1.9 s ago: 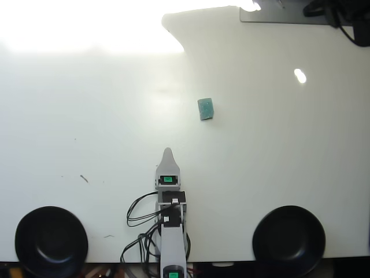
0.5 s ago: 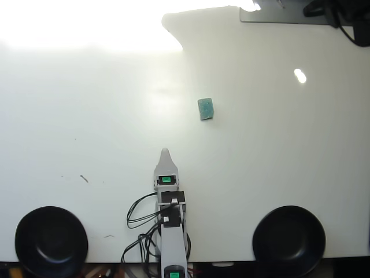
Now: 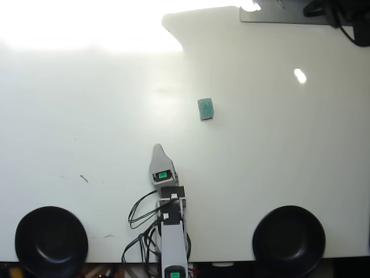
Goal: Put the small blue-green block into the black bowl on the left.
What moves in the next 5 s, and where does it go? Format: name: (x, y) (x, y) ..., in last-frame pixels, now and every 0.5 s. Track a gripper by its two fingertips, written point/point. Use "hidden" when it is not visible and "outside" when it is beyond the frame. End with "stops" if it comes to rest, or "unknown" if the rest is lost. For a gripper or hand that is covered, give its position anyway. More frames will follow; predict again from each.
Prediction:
small blue-green block: (206, 109) (206, 109) (206, 109) (206, 109) (207, 108) (209, 106) (211, 105) (175, 98) (137, 107) (100, 139) (73, 180)
gripper: (160, 136)/(164, 155) (152, 129)/(168, 143) (164, 110)/(185, 123) (182, 95)/(206, 109) (195, 92)/(217, 107) (201, 92)/(218, 104) (209, 96)/(218, 103) (163, 86)/(173, 90) (122, 99)/(132, 100) (84, 135)/(93, 133) (54, 181)/(63, 175)

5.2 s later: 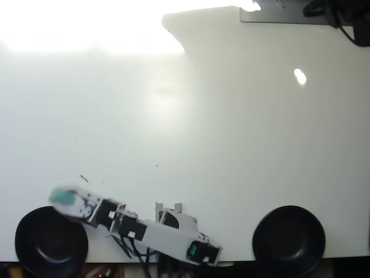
small blue-green block: (62, 196) (51, 238) (57, 240) (62, 242) (67, 243) stops
gripper: (45, 198)/(54, 191) (35, 248)/(40, 237) (35, 265)/(38, 253) (34, 266)/(37, 252) (28, 257)/(36, 235) (45, 187)/(61, 176) (105, 132)/(119, 136) (153, 128)/(158, 141) (166, 140)/(168, 155) (165, 142)/(165, 159) (167, 142)/(167, 161)

